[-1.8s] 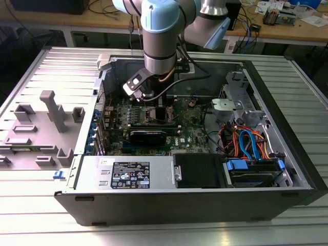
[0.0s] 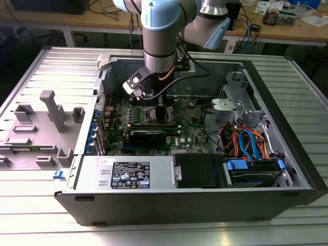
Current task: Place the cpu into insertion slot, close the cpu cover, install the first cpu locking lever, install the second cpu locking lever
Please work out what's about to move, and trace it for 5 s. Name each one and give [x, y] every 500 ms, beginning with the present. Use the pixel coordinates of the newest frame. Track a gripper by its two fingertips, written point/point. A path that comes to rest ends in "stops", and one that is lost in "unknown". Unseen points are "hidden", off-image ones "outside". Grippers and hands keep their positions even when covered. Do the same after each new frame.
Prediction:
gripper: [160, 120]/[160, 107] [160, 119]/[160, 106] [160, 116]/[160, 107] [160, 114]/[160, 110] [160, 112]/[160, 112] [160, 112]/[160, 111] [160, 112]/[160, 111] [160, 112]/[160, 111] [159, 111]/[159, 111] stops

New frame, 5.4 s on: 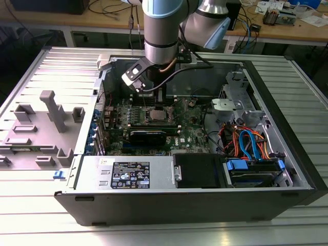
gripper: [160, 109]/[160, 109] [161, 109]/[161, 109] [161, 107]/[161, 107] [161, 107]/[161, 107] [161, 106]/[161, 106] [162, 104]/[162, 104] [164, 104]/[164, 104] [164, 102]/[164, 101] [169, 102]/[169, 101] [178, 98]/[178, 98] [179, 98]/[179, 98]

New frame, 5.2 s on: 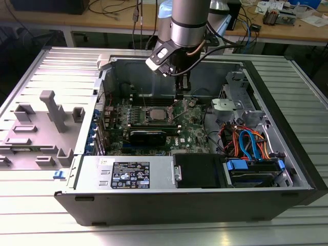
gripper: [179, 98]/[179, 98] [179, 98]/[179, 98] [180, 98]/[180, 98] [184, 98]/[184, 98] [186, 98]/[186, 98] [187, 98]/[186, 98] [187, 98]/[186, 98] [187, 98]/[187, 98] [190, 99]/[190, 98] [193, 99]/[192, 99] [193, 100]/[193, 100]

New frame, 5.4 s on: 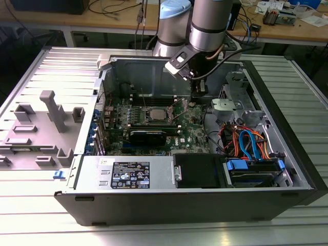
gripper: [193, 101]/[193, 101] [193, 103]/[193, 103] [193, 104]/[193, 104] [192, 105]/[192, 105] [192, 106]/[192, 105] [192, 106]/[192, 106] [191, 107]/[191, 107] [190, 107]/[190, 107] [189, 107]/[189, 106] stops

